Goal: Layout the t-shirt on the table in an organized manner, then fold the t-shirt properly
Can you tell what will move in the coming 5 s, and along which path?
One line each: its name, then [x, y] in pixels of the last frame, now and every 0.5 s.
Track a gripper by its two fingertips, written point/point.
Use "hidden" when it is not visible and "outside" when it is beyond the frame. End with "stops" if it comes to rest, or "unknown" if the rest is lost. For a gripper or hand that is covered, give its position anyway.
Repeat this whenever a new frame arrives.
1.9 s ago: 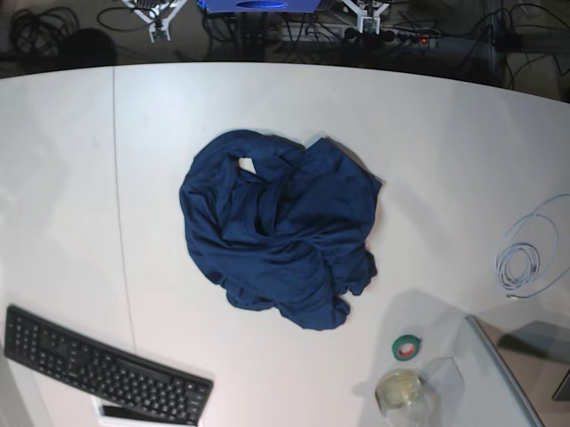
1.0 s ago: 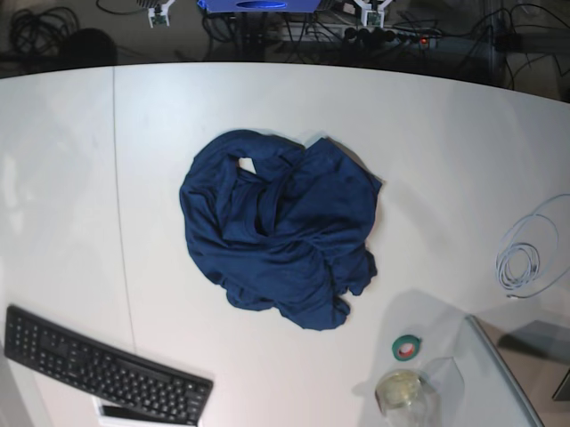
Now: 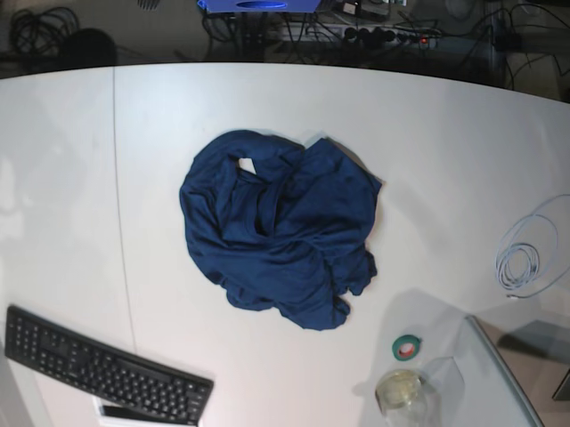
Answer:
dark blue t-shirt: [281, 225] [281, 225] [281, 225] [281, 225] [281, 225] [281, 225] [281, 225] [281, 225] [281, 227] [287, 225] [292, 222]
robot's left gripper: outside [430, 60]/[430, 60] [425, 129]/[420, 128] [383, 153]/[346, 148] [373, 168]/[338, 164] [365, 146]/[346, 150] [355, 146]/[336, 149] [350, 148]/[313, 153] [340, 168]/[338, 168] [408, 160]/[407, 161] [408, 140]/[406, 140]
robot's right gripper: outside [147, 63]/[146, 63] [212, 183]/[187, 191] [269, 216]/[228, 235] [255, 201]/[216, 219] [244, 176]/[206, 195] [242, 174]/[204, 193] [238, 174]/[201, 193] [240, 157]/[203, 176] [253, 170]/[215, 190] [320, 173]/[288, 205]

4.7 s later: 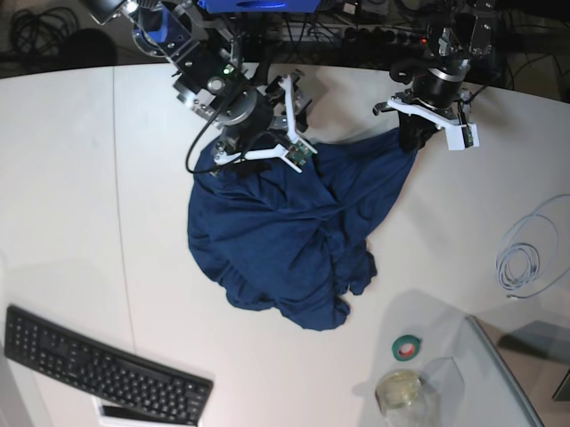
dark blue t-shirt: [292, 222] [293, 221] [293, 219] [289, 216] [282, 214] [269, 231] [256, 334] [237, 281] [236, 243] [236, 237] [236, 237]
robot's left gripper: [406, 148]/[404, 148] [406, 137]/[405, 137] [406, 136]/[404, 137] [404, 136]/[403, 137] [350, 127]/[348, 127] [341, 290]/[338, 290] outside [310, 224]/[308, 224] [277, 126]/[275, 125] [291, 125]/[252, 108] [401, 151]/[367, 148]
robot's right gripper: [302, 139]/[272, 171] [323, 168]/[293, 199] [313, 182]/[308, 186] [279, 178]/[278, 178] [215, 129]/[214, 130] [181, 280]/[180, 280] outside [118, 241]/[117, 242] [72, 170]/[71, 170] [136, 191]/[102, 196] [173, 206]/[151, 211]

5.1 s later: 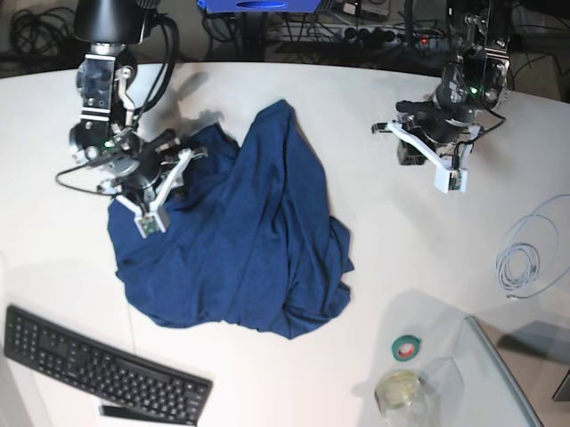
dark blue t-shirt: [236, 237] [204, 234] [179, 232] [177, 235] [176, 238] [175, 241] [170, 237] [167, 234] stops
robot's left gripper: [406, 159]/[400, 159] [406, 166]/[406, 166] [472, 147]/[472, 147] [487, 147]/[487, 147] [487, 132]/[487, 132] [486, 134]/[486, 134] [448, 151]/[448, 151] [340, 205]/[340, 205] [500, 150]/[500, 150] [503, 146]/[503, 146] [500, 137]/[500, 137]
robot's right gripper: [181, 198]/[168, 201] [67, 207]/[63, 207] [214, 167]/[173, 194] [280, 158]/[241, 192] [258, 182]/[257, 183] [167, 205]/[166, 205] [57, 201]/[56, 201] [89, 175]/[66, 175] [223, 183]/[188, 202] [240, 164]/[225, 175] [231, 154]/[230, 154]

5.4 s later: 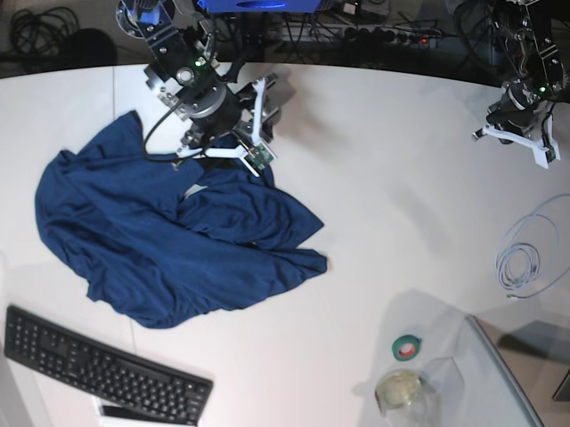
robot's right gripper: [269, 146]/[241, 168] [274, 156]/[268, 161] [209, 153]/[208, 154] [172, 176]/[170, 177] [224, 87]/[217, 93] [264, 148]/[234, 168] [245, 155]/[215, 171] [249, 94]/[248, 95] [170, 154]/[169, 155] [87, 339]/[86, 339] [120, 287]/[77, 302]

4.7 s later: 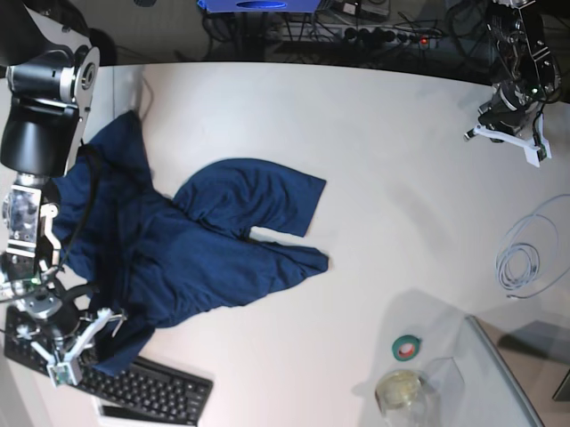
robot's left gripper: [492, 136]/[491, 136] [491, 136]/[491, 136] [478, 143]/[478, 143] [476, 142]/[476, 142] [411, 142]/[411, 142] [248, 173]/[248, 173] [276, 231]/[276, 231] [314, 226]/[314, 226] [321, 277]/[307, 277] [324, 295]/[294, 298] [307, 279]/[288, 279]
robot's right gripper: [92, 366]/[91, 366] [158, 200]/[128, 221] [171, 195]/[139, 216] [177, 202]/[147, 220] [152, 212]/[150, 213] [144, 232]/[142, 233] [141, 193]/[138, 195] [137, 177]/[134, 179] stops

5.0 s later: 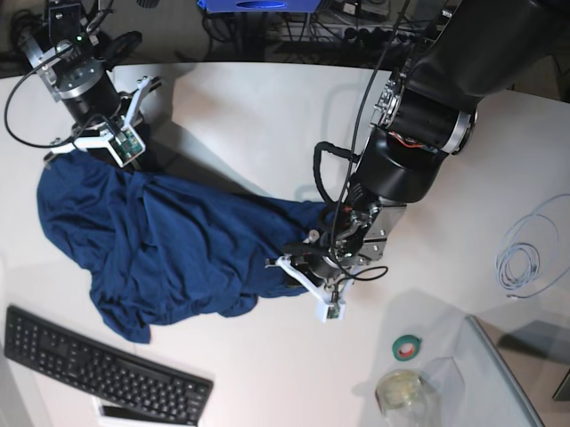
dark blue t-shirt: [175, 238] [182, 240] [193, 227] [205, 213] [221, 196] [224, 193] [224, 193] [221, 196] [217, 198] stops
robot's left gripper: [307, 279]/[288, 279] [309, 299]/[308, 299] [371, 327]/[370, 327] [414, 191]/[413, 192] [429, 149]/[428, 149] [429, 145]/[428, 145] [429, 146]/[429, 146] [430, 145]/[430, 145] [411, 144]/[410, 144] [406, 143]/[405, 143] [405, 141]/[404, 141]
robot's right gripper: [138, 174]/[136, 175] [138, 183]/[136, 185] [121, 198]/[118, 199] [173, 126]/[172, 127] [154, 156]/[116, 163] [50, 179]/[23, 160] [122, 128]/[88, 118] [99, 125]/[98, 124] [35, 185]/[34, 184] [53, 148]/[28, 125] [104, 170]/[76, 151]

